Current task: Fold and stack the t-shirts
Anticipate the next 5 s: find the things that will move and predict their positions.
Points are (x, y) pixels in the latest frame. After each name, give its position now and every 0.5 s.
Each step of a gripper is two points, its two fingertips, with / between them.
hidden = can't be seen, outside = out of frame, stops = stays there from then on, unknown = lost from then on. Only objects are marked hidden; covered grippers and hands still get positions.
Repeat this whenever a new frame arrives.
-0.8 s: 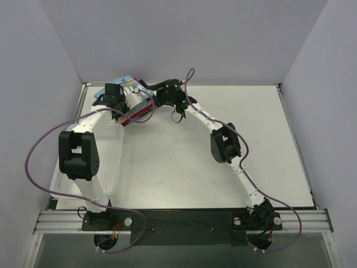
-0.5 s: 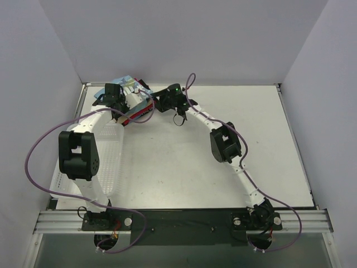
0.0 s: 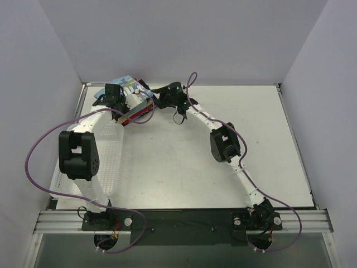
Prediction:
robot's left gripper: (118, 113)/(118, 113) (118, 113)/(118, 113) (116, 115)/(116, 115) (110, 116)/(113, 124) (124, 106)/(124, 106) (132, 114)/(132, 114) (129, 104)/(134, 110) (120, 121)/(131, 129) (115, 142)/(132, 145) (113, 146)/(129, 148) (115, 148)/(131, 149)
robot's right gripper: (151, 92)/(152, 100) (148, 92)/(149, 97) (151, 98)/(151, 100) (151, 99)/(152, 101) (156, 93)/(159, 97) (186, 98)/(199, 108) (215, 111)/(233, 118) (249, 139)/(269, 148) (247, 152)/(267, 159) stops

